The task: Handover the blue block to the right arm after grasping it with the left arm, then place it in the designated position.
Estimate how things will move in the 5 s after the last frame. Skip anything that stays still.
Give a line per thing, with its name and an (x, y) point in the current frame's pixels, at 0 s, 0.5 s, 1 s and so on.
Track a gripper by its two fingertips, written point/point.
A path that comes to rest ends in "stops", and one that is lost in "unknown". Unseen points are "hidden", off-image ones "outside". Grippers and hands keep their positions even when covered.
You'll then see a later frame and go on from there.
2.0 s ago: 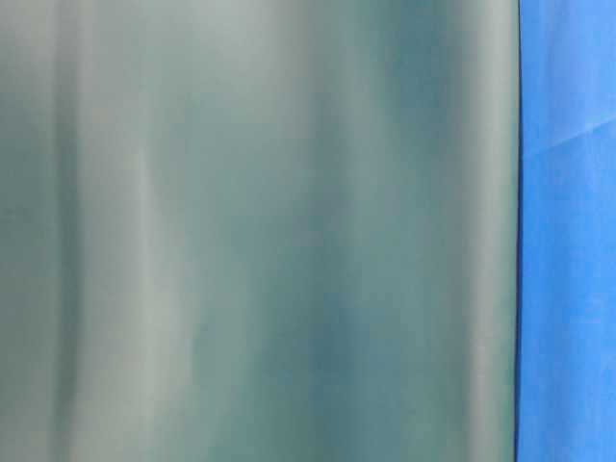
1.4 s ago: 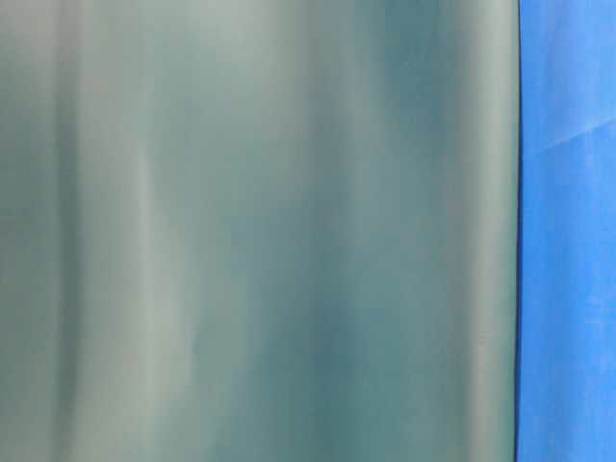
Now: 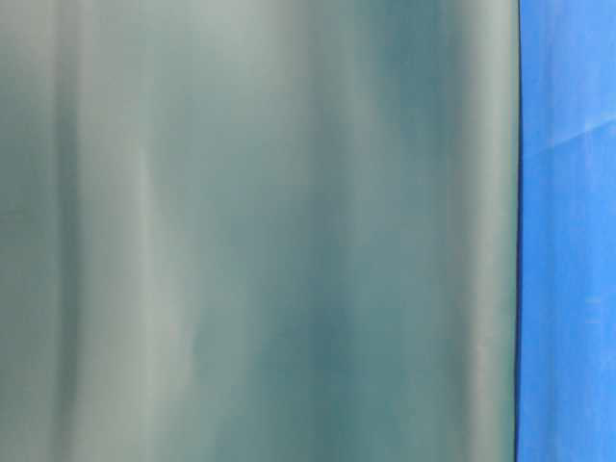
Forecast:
left gripper: outside (176, 352)/(211, 328) (187, 179)/(221, 183) (215, 81)/(242, 103) (349, 88)/(359, 108) (473, 107)/(480, 122) (480, 106)/(487, 123) (481, 107)/(489, 124) (483, 107)/(490, 124) outside outside

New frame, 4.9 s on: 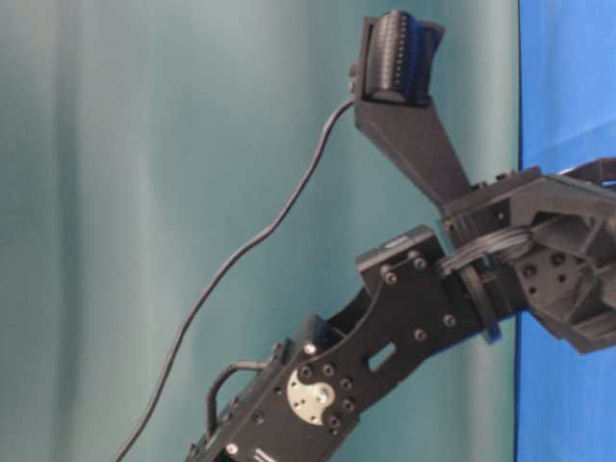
blue block: hidden hidden hidden hidden hidden (334, 236) (335, 236) (333, 237) (272, 274) (210, 311) (150, 346)
left gripper: outside outside outside outside outside (376, 227)/(378, 246) (376, 227)/(378, 246) (374, 228)/(377, 247) (301, 261)/(314, 267) (228, 294)/(252, 287) (157, 326)/(191, 307)

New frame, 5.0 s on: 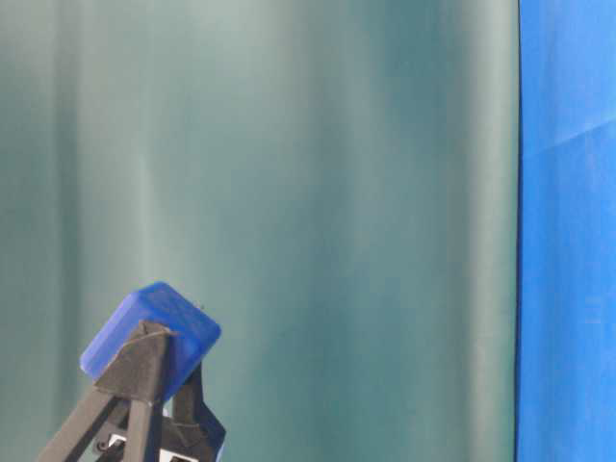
blue block: (150, 346) (151, 347) (150, 352) (150, 351) (147, 350) (147, 350) (147, 350) (147, 350) (147, 350) (138, 348) (129, 343)
left gripper: (157, 326)/(191, 307) (157, 325)/(191, 307) (155, 330)/(190, 313) (155, 329)/(190, 312) (152, 328)/(187, 311) (152, 328)/(187, 311) (152, 328)/(187, 311) (152, 328)/(187, 311) (152, 328)/(187, 311) (149, 330)/(184, 313) (142, 326)/(178, 309)
right gripper: outside outside outside outside outside outside outside (93, 65)/(215, 38) (83, 222)/(204, 192) (85, 394)/(212, 364) (91, 399)/(205, 371)

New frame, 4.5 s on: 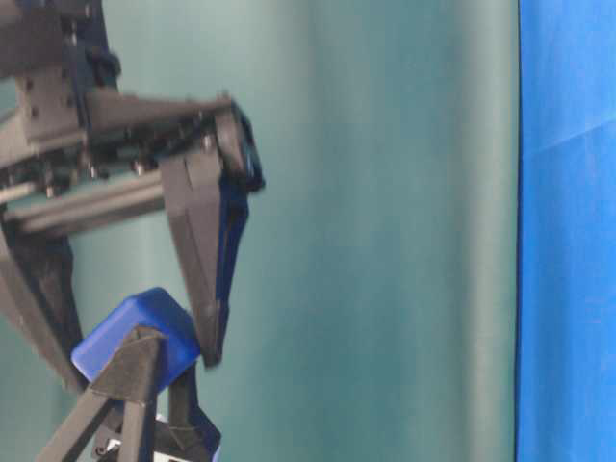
blue block: (138, 348) (129, 343) (121, 338) (116, 332) (113, 304) (79, 121) (82, 59) (77, 45) (71, 44) (55, 36) (60, 35)
left gripper: (149, 330)/(184, 313) (142, 326)/(178, 309) (135, 321)/(172, 306) (139, 328)/(180, 309) (143, 340)/(190, 317) (140, 346)/(185, 321) stops
right gripper: (85, 395)/(212, 365) (91, 399)/(205, 371) (97, 403)/(198, 378) (100, 400)/(194, 376) (99, 368)/(189, 344) (69, 200)/(160, 172) (77, 141)/(164, 108) (82, 128)/(156, 91) (105, 119)/(117, 80) (93, 107)/(82, 68) (100, 106)/(90, 67)

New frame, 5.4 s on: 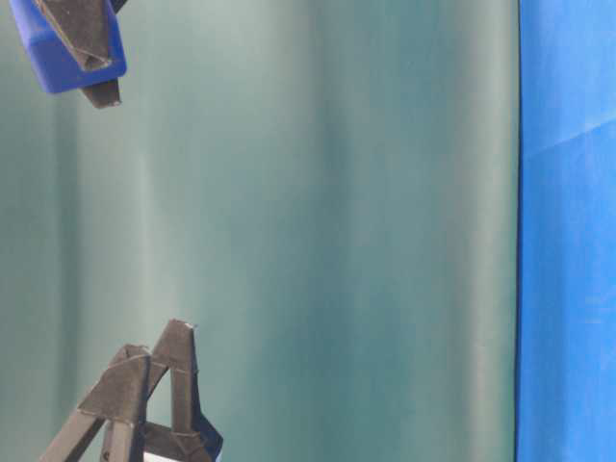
blue block: (66, 34) (134, 19) (201, 4) (221, 0) (220, 0) (247, 1) (323, 29) (539, 97) hidden hidden hidden
right gripper: (108, 105)/(97, 66) (178, 68)/(171, 36) (248, 31)/(244, 6) (267, 22)/(265, 0) (266, 22)/(264, 0) (294, 32)/(300, 0) (373, 71)/(398, 25) (585, 137)/(589, 84) (614, 168)/(614, 114) (614, 178)/(614, 128) (614, 186)/(614, 140)

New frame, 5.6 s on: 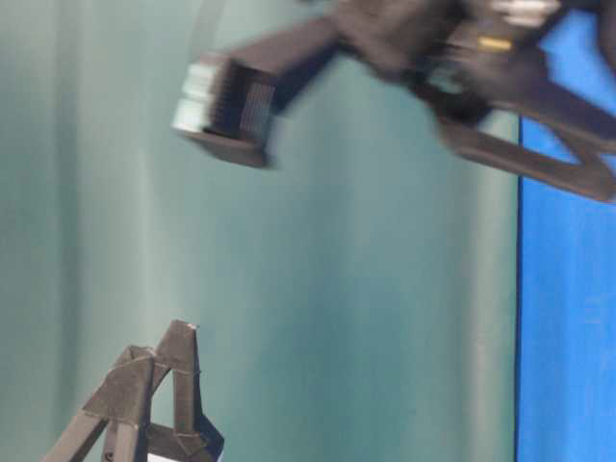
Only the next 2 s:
right gripper: (614, 195)/(614, 154) (462, 147)/(463, 121) (308, 99)/(310, 87) (206, 78)/(208, 75) (180, 96)/(183, 94)

